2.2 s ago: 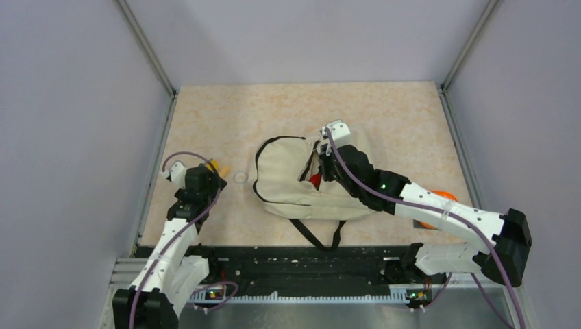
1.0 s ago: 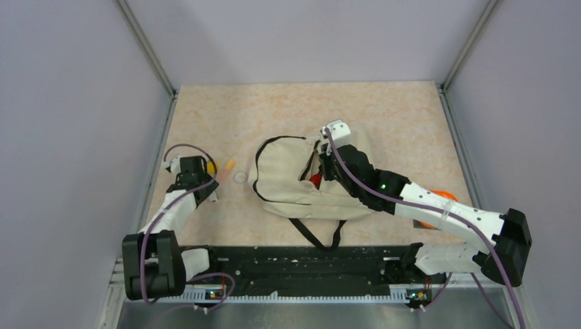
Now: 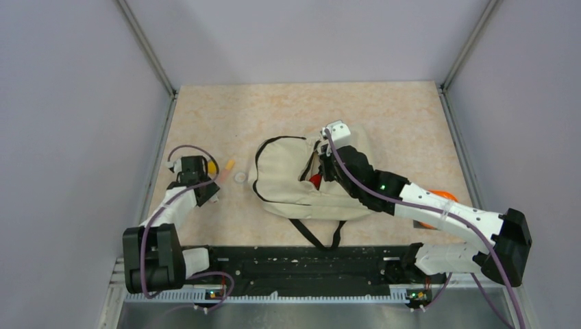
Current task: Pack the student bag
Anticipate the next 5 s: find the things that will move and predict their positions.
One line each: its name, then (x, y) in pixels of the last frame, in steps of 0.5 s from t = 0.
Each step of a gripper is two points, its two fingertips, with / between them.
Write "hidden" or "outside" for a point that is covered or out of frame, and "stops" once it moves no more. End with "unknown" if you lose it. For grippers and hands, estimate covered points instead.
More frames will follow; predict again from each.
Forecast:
small white eraser: (214, 195) (242, 177) (288, 176) (313, 177) stops
robot's left gripper: (206, 198)/(214, 191) (225, 176)/(233, 173) (296, 175)/(303, 174) (315, 167)/(321, 167) (320, 171)/(331, 171) (303, 166)/(320, 166) (238, 162)/(260, 157) (197, 181)/(216, 168) (202, 176)/(218, 163) (203, 173)/(216, 163) (205, 173)/(214, 165)

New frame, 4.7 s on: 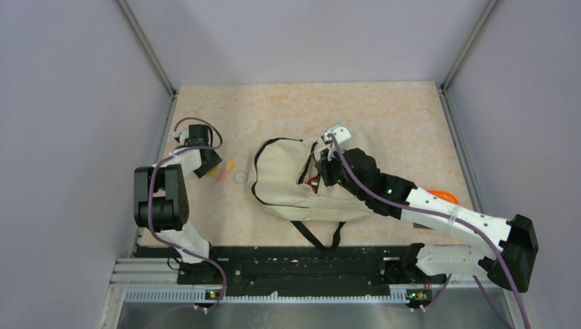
yellow block with grey edge: (212, 166) hidden hidden (306, 184) hidden hidden hidden (310, 174) (314, 172) (319, 169) (320, 170)
robot's left gripper: (205, 173)/(215, 165) (208, 173)/(217, 165) (263, 168)/(272, 169) (303, 181)/(310, 185) (316, 170)/(323, 174) (312, 167)/(324, 174) (293, 162)/(307, 169) (287, 178)/(299, 179) (300, 172)/(300, 172) (291, 173)/(297, 173) (222, 160)/(241, 154)

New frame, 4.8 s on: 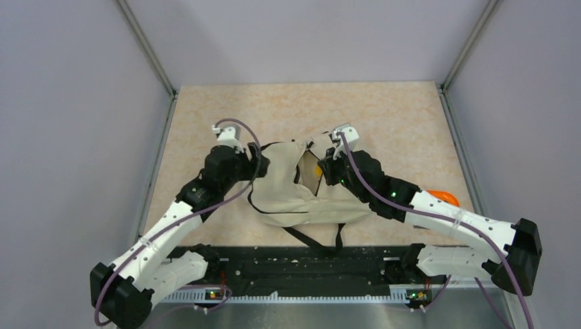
orange and pink highlighter: hidden hidden hidden (226, 171) (224, 170) (262, 176) (299, 181) (310, 177) (318, 173) (319, 178) (320, 180)
robot's left gripper: (249, 162)/(267, 160) (214, 179)/(231, 173) (214, 178)/(229, 173) (219, 174)/(228, 172) (219, 176)/(225, 174) (247, 170)/(252, 169) (298, 182)/(301, 183) (309, 178)/(313, 178) (319, 164)/(322, 163) (314, 161)/(323, 158) (281, 149)/(295, 149)

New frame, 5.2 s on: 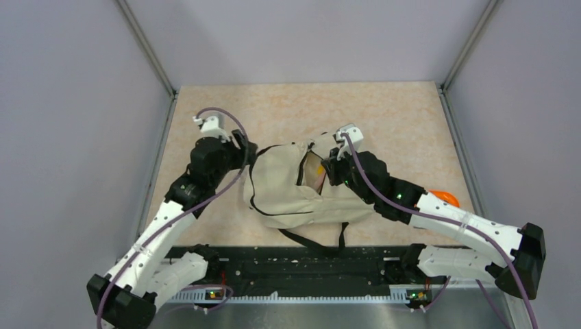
clear tape roll: (240, 177) (240, 177) (240, 177) (240, 177) (240, 178) (239, 180) (239, 182) (250, 171) (281, 168) (313, 168) (315, 169)
robot's left gripper: (239, 149)/(256, 146) (215, 179)/(228, 174) (227, 181)/(237, 178) (230, 178)/(238, 176) (230, 181)/(237, 178) (232, 186)/(238, 184) (233, 185)/(235, 185) (232, 169)/(234, 168) (294, 171)/(295, 171) (307, 163)/(309, 163) (303, 164)/(316, 164)

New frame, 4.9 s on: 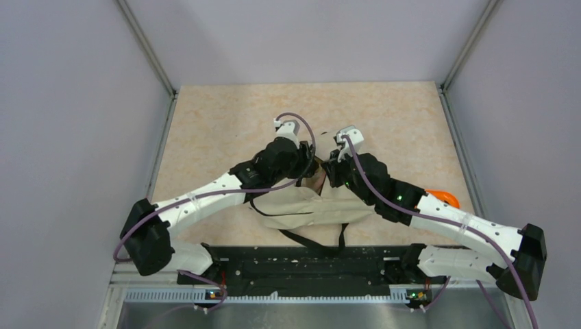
robot's left gripper: (305, 165)/(317, 164) (288, 168)/(302, 168) (294, 180)/(296, 180) (295, 183)/(295, 183) (302, 183)/(302, 183) (291, 183)/(302, 182) (279, 176)/(295, 175) (276, 171)/(292, 169) (276, 165)/(292, 163) (283, 160)/(299, 157) (291, 160)/(305, 157)
robot's right gripper: (322, 162)/(323, 162) (319, 165)/(320, 164) (310, 174)/(311, 174) (305, 187)/(306, 187) (310, 173)/(328, 165) (311, 153)/(326, 147) (305, 154)/(315, 151) (304, 152)/(310, 150) (306, 152)/(312, 151) (309, 157)/(310, 157) (306, 169)/(307, 169)

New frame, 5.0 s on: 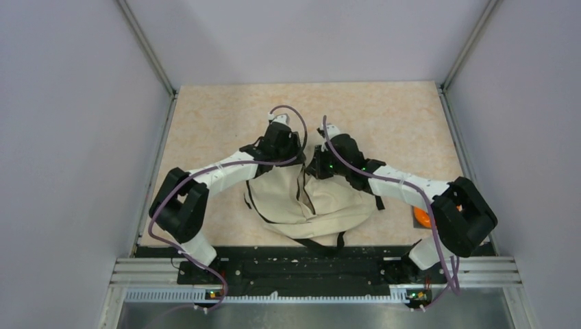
robot's right gripper: (306, 170)/(307, 170) (305, 183)/(306, 183) (311, 196)/(311, 196) (313, 204)/(316, 203) (303, 185)/(310, 182) (301, 189)/(305, 187) (301, 186)/(304, 185) (302, 179)/(307, 177) (301, 180)/(302, 179) (298, 184)/(299, 184) (308, 205)/(308, 205)

